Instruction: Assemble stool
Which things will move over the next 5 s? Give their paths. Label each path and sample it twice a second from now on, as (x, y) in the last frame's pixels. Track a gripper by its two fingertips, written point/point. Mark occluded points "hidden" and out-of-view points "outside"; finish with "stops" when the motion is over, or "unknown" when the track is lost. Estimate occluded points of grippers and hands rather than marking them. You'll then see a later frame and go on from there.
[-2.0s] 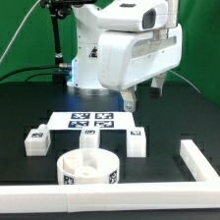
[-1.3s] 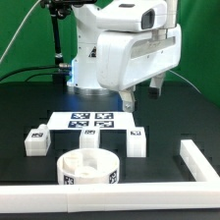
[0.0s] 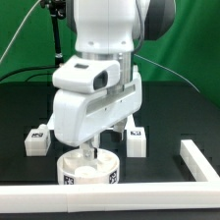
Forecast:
round white stool seat: (88, 169) (93, 170) (104, 170) (94, 170) (107, 170) (158, 171) (162, 173) (160, 172) (147, 172) (143, 172) (143, 172)
gripper: (92, 158)/(113, 144) (94, 170)/(115, 155) (102, 164)/(108, 160) (105, 162)/(106, 161) (120, 162)/(121, 161) (164, 163)/(165, 162) (170, 165)/(171, 164) (176, 165)/(177, 164) (167, 172)/(177, 159) (164, 174)/(177, 158) (165, 161)/(179, 146)

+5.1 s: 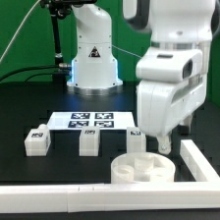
white stool leg with tags: (136, 141) (136, 141) (136, 141) (136, 141) (136, 141) (136, 141) (136, 141) (136, 141) (137, 139) (137, 136) (138, 133)
gripper: (168, 152)/(182, 139) (165, 146)/(181, 133) (147, 140)/(179, 133) (143, 138)/(179, 133) (136, 131)/(172, 127) (123, 136)/(158, 134) (122, 139)/(157, 137) (122, 141)/(156, 140) (120, 143)/(154, 141) (129, 142)/(146, 142) (130, 132)/(148, 131)

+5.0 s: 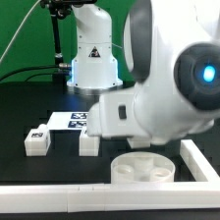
white stool leg with tags: (138, 133) (144, 116) (152, 103) (164, 106) (168, 113) (167, 126) (167, 139) (169, 145) (171, 151) (173, 152) (174, 152)
gripper: (130, 132)/(148, 131) (134, 105)/(153, 103) (145, 87)/(167, 84) (151, 89)/(174, 87) (154, 97)/(177, 95) (155, 116)/(177, 114) (155, 124)/(177, 122) (156, 133)/(178, 130) (158, 137)/(180, 134) (156, 137)/(183, 134) (149, 138)/(190, 133)

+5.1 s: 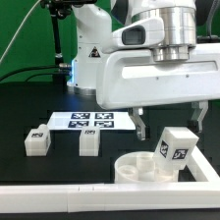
round white stool seat: (146, 171) (146, 171) (146, 171) (151, 170) (153, 171) (167, 171) (167, 171) (167, 170) (165, 170) (162, 170) (162, 170)
white stool leg with tags: (175, 152) (175, 152) (175, 152) (178, 152) (179, 152) (187, 154) (183, 153) (184, 152) (182, 150) (173, 150) (173, 150)
gripper: (149, 138)/(190, 133) (156, 135)/(199, 129) (157, 143)/(199, 137) (166, 143)/(189, 139) (167, 143)/(189, 140) (175, 143)/(200, 144) (174, 141)/(196, 146) (180, 139)/(192, 147) (195, 139)/(195, 147) (190, 127)/(205, 142) (178, 117)/(216, 123)

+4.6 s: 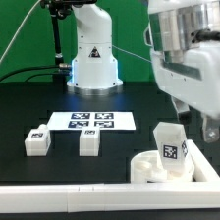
round white stool seat: (162, 170) (162, 170) (162, 170) (162, 170) (162, 170) (161, 171) (163, 171) (166, 171) (167, 171) (166, 169) (163, 168)
white stool leg with tags: (173, 150) (173, 150) (173, 150) (173, 150) (173, 150) (172, 150) (175, 150) (181, 151) (185, 152) (189, 154) (190, 156)
gripper: (186, 124)/(209, 136) (176, 117)/(217, 122) (170, 124)/(215, 118) (168, 127)/(203, 116) (169, 145)/(190, 131) (168, 143)/(185, 135) (167, 143)/(189, 139) (171, 142)/(195, 144) (172, 141)/(192, 145) (180, 140)/(189, 147) (196, 141)/(193, 149)

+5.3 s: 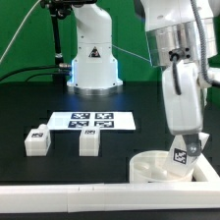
round white stool seat: (162, 170) (162, 170) (162, 170) (162, 170) (162, 170) (165, 170) (166, 170) (167, 171) (167, 171) (167, 169) (166, 167)
white stool leg with tags: (184, 155) (184, 155) (184, 155) (184, 155) (185, 155) (190, 154) (190, 154) (187, 155) (186, 153) (186, 152) (188, 154)
gripper: (197, 138)/(195, 152) (192, 119)/outside (178, 123)/outside (173, 134)/(218, 129) (179, 148)/(210, 137) (177, 152)/(201, 142) (179, 149)/(200, 145) (177, 148)/(199, 151) (179, 145)/(197, 151) (187, 142)/(192, 150) (197, 145)/(194, 153)

